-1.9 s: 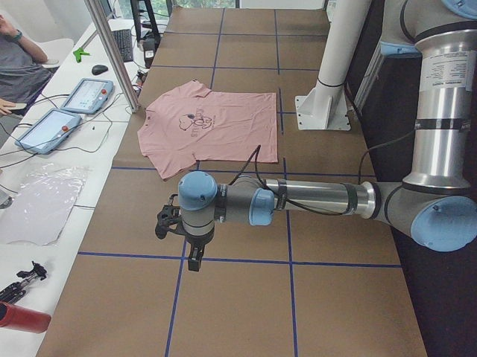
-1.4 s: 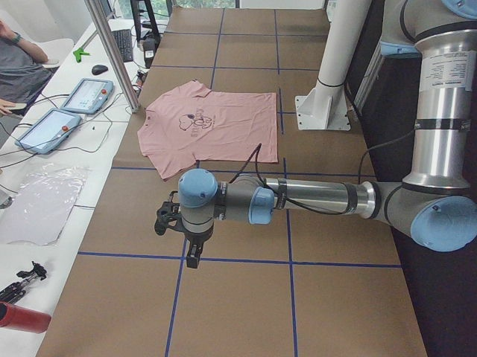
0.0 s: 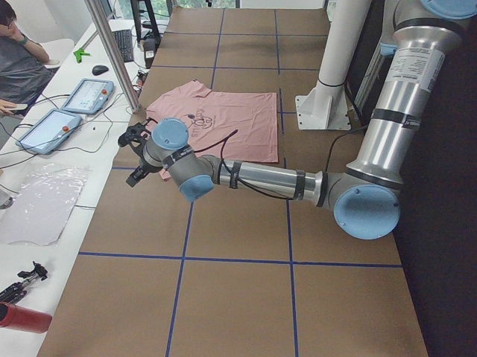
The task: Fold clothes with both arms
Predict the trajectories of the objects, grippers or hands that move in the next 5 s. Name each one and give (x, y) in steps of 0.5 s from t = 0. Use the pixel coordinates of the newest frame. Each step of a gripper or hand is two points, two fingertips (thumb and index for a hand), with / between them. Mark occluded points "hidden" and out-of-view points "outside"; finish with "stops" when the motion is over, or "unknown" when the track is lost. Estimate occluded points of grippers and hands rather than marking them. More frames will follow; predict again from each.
hand on the right: (13, 22)/(4, 26) (8, 18)/(2, 21) (4, 16)/(0, 16) (5, 16)/(0, 15) (6, 17)/(1, 14) (2, 16)/(0, 15) stops
robot's left gripper: (133, 184)/(152, 167) (151, 167)/(165, 150) (155, 163)/(167, 146) stops
robot's right gripper: (210, 8)/(208, 3) (196, 31)/(197, 25) (190, 62)/(192, 56) (193, 77)/(194, 71) (194, 80)/(195, 75) (194, 82)/(195, 77) (194, 84)/(196, 79) (195, 82)/(195, 81) (191, 82)/(191, 82) (190, 94)/(190, 93) (189, 98)/(189, 98)

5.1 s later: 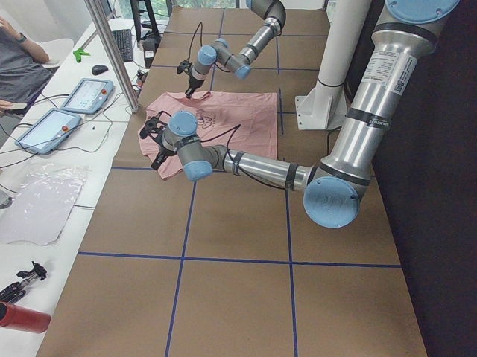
robot's left gripper: (157, 166)/(169, 149) (157, 168)/(169, 151) (153, 173)/(160, 155) (155, 173)/(158, 163) (158, 178)/(161, 168) (161, 180)/(164, 171) (162, 180)/(165, 172) (164, 176)/(164, 175) (163, 162)/(163, 162) (169, 135)/(169, 134) (175, 127)/(175, 126)
robot's right gripper: (189, 99)/(189, 98) (182, 100)/(186, 92) (178, 83)/(180, 73) (184, 71)/(184, 63) stops

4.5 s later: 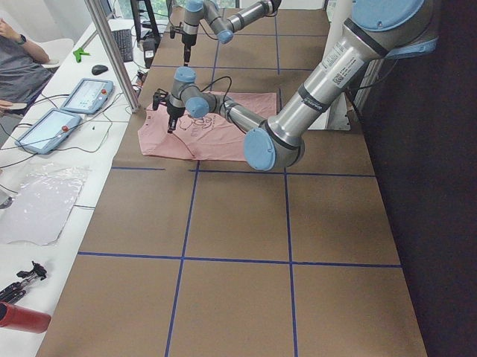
hand on the right: (2, 19)/(0, 22) (2, 19)/(0, 22) (2, 19)/(0, 22) (3, 19)/(0, 22) (3, 18)/(0, 22) (4, 18)/(0, 22) (3, 18)/(0, 21) (3, 18)/(0, 21) (4, 18)/(2, 18) (7, 16)/(5, 12) (11, 14)/(8, 7)
robot's left gripper: (170, 133)/(170, 133) (175, 127)/(175, 125) (185, 125)/(189, 113) (209, 124)/(213, 109) (243, 138)/(244, 122) (267, 155)/(266, 145) (273, 161)/(272, 151) (274, 165)/(273, 155) (275, 165)/(274, 158) (276, 160)/(276, 159) (276, 155)/(276, 155)
robot's right gripper: (186, 68)/(185, 60) (186, 68)/(186, 60) (197, 72)/(198, 66) (244, 83)/(245, 76) (271, 85)/(272, 79) stops

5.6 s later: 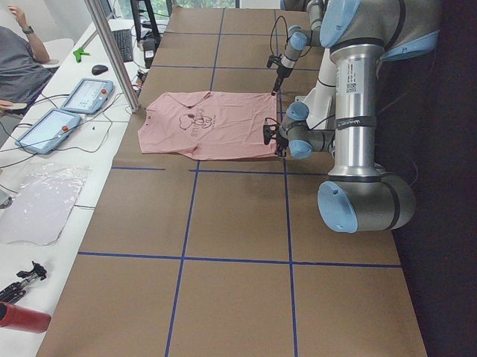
pink t-shirt: (209, 126) (209, 126) (209, 126) (209, 125) (214, 122) (225, 116) (227, 115) (221, 119) (217, 122) (215, 123) (213, 124)
hand on the right: (13, 14)/(9, 7) (9, 16)/(5, 10) (4, 17)/(2, 12) (2, 19)/(0, 15) (1, 21)/(0, 19) stops
robot's left gripper: (276, 154)/(276, 153) (276, 153)/(276, 153) (276, 153)/(276, 153) (276, 153)/(276, 153) (280, 142)/(280, 142) (282, 95)/(282, 95) (274, 87)/(274, 87) (247, 102)/(247, 102) (215, 119)/(215, 118) (191, 141)/(191, 141) (186, 147)/(187, 146)
robot's right gripper: (273, 95)/(274, 90) (271, 97)/(273, 92) (271, 98)/(272, 92) (271, 96)/(271, 96) (271, 88)/(271, 87) (276, 52)/(276, 52) (271, 47)/(271, 47) (236, 60)/(236, 60) (210, 69)/(210, 69) (197, 84)/(197, 84) (195, 90)/(196, 89)

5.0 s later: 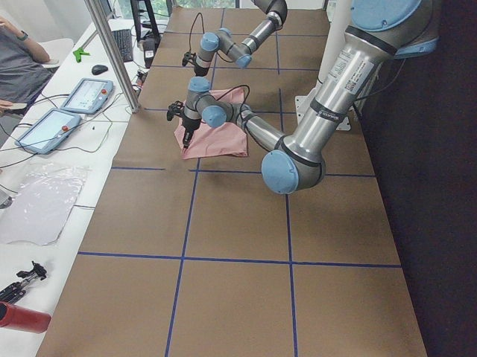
pink t-shirt: (213, 124) (213, 124) (213, 124) (213, 124) (213, 124) (213, 124) (213, 124) (207, 133) (196, 144) (192, 147) (189, 151)
robot's left gripper: (186, 147)/(187, 147) (193, 143)/(197, 134) (227, 144)/(229, 129) (237, 153)/(237, 143) (239, 156)/(239, 147) (241, 153)/(241, 148) (242, 151)/(242, 151) (220, 163)/(220, 163) (167, 176)/(167, 176) (142, 177)/(142, 177) (130, 188)/(139, 179)
robot's right gripper: (195, 90)/(196, 89) (195, 88)/(197, 79) (200, 80)/(199, 71) (200, 79)/(199, 70) (200, 79)/(199, 70) (200, 79)/(199, 70) (200, 79)/(199, 70) (200, 79)/(199, 70) (200, 79)/(199, 70) (200, 79)/(199, 70) (201, 89)/(204, 80)

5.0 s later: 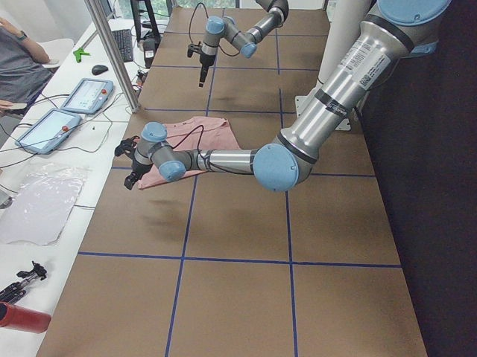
pink t-shirt: (189, 151) (189, 151) (189, 151) (189, 151) (189, 151) (190, 150) (204, 136) (216, 127) (225, 124) (230, 123) (230, 123)
robot's left gripper: (131, 188)/(139, 180) (129, 187)/(143, 173) (129, 185)/(144, 172) (130, 186)/(144, 173) (130, 186)/(144, 173) (130, 187)/(144, 174) (130, 186)/(144, 173) (130, 186)/(144, 172) (131, 183)/(145, 170) (146, 172)/(156, 157) (214, 151)/(216, 133)
robot's right gripper: (201, 87)/(203, 78) (210, 109)/(213, 103) (214, 119)/(216, 112) (216, 121)/(218, 114) (219, 123)/(221, 117) (220, 120)/(220, 120) (225, 109)/(225, 108) (252, 96)/(252, 96) (269, 100)/(269, 99) (268, 93)/(266, 86) (262, 87)/(260, 80)

